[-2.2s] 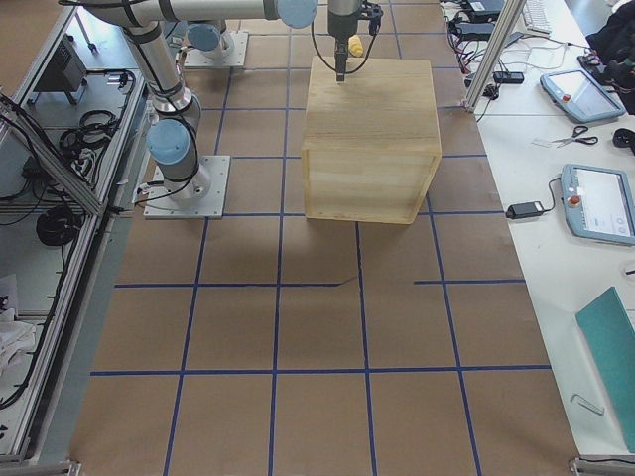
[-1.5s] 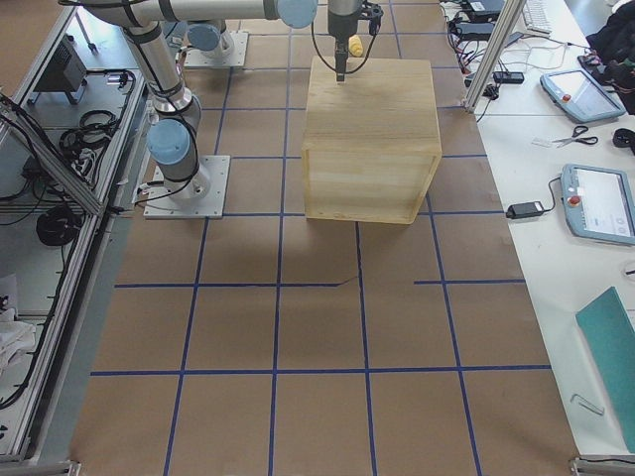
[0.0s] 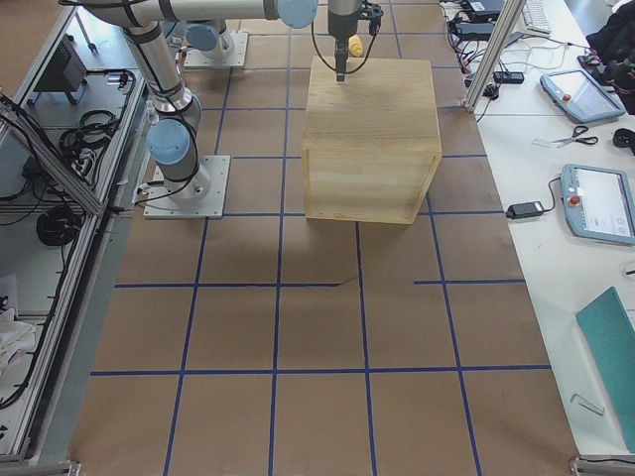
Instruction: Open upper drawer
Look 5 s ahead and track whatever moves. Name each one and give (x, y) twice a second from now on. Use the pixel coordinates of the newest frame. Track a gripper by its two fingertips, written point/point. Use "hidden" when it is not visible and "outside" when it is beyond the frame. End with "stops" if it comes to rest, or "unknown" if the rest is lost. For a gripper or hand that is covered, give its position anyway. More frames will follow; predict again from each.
robot's left gripper: outside outside/(356, 9) (356, 16)/(363, 26) (362, 36)/(368, 45) (361, 52)/(366, 61) (360, 61)/(363, 70) (359, 65)/(363, 75) stops

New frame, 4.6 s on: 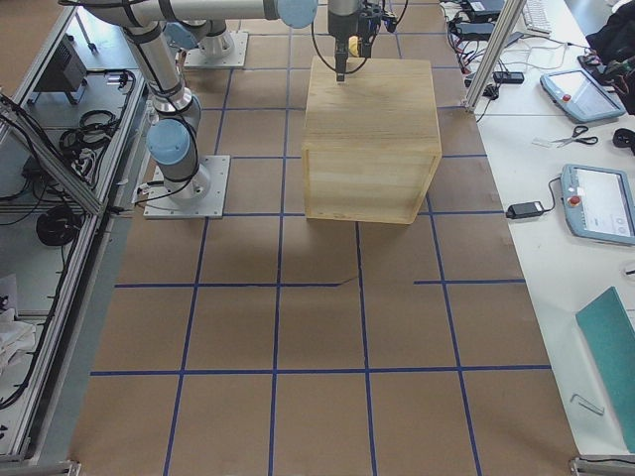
wooden upper drawer: hidden hidden hidden hidden hidden (370, 106) (370, 106) (370, 105) (370, 103) (370, 98) (370, 92)
robot's left gripper: (359, 69)/(362, 79) (360, 68)/(362, 80) (361, 64)/(363, 77) (360, 60)/(362, 73) (359, 60)/(361, 73) (358, 59)/(360, 72) (357, 59)/(360, 71) (358, 59)/(361, 71) (359, 57)/(361, 70) (360, 52)/(364, 66) (363, 48)/(366, 62)

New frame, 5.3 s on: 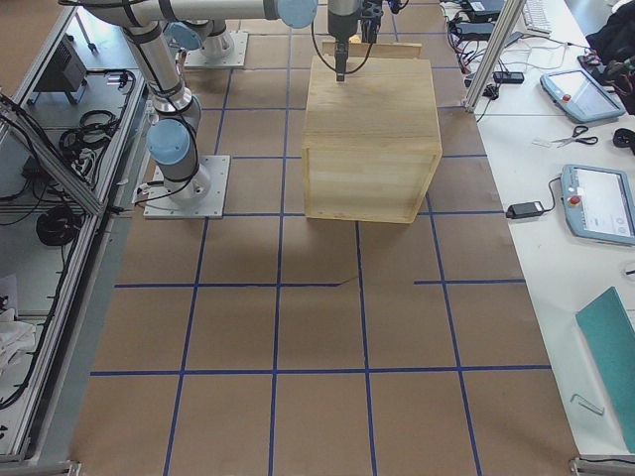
wooden upper drawer: (370, 89) (370, 87) (370, 84) (370, 81) (369, 78) stops
robot's left gripper: (363, 45)/(367, 59) (362, 43)/(367, 57) (360, 37)/(366, 50) (360, 33)/(365, 47) (360, 30)/(365, 44) (359, 27)/(365, 41) (358, 8)/(364, 22) outside outside outside outside

